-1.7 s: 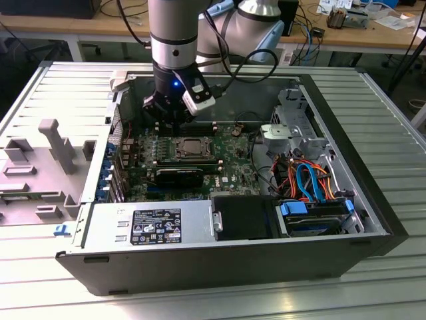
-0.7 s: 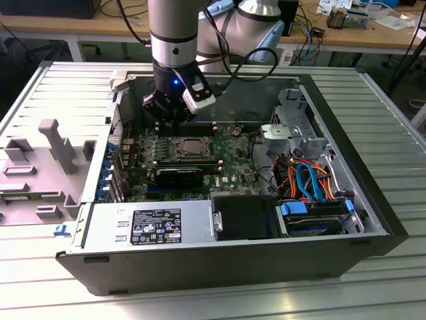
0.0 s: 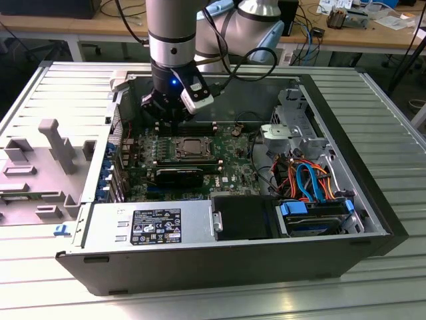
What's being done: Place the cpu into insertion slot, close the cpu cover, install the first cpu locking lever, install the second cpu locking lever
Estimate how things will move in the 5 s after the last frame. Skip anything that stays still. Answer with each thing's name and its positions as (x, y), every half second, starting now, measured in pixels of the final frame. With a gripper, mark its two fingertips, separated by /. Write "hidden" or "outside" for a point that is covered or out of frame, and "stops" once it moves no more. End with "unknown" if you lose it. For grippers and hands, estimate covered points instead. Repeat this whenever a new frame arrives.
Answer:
gripper: (175, 134)/(175, 134) (173, 134)/(173, 134) (171, 134)/(171, 134) (170, 134)/(170, 134) (169, 134)/(169, 134) (169, 134)/(168, 134) (168, 134)/(167, 134) (167, 134)/(166, 134) stops

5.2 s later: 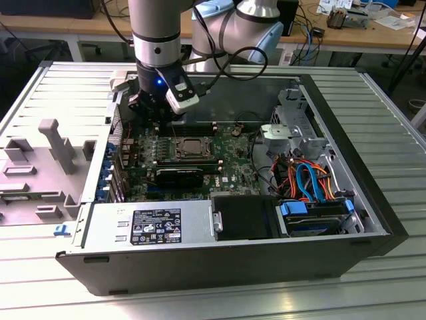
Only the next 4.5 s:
gripper: (164, 134)/(164, 134) (163, 134)/(163, 134) (163, 134)/(162, 134) (162, 134)/(161, 134) (161, 134)/(160, 134) (160, 134)/(159, 134) (160, 132)/(159, 132) (160, 129)/(160, 129) (160, 126)/(160, 126) (161, 123)/(160, 123)

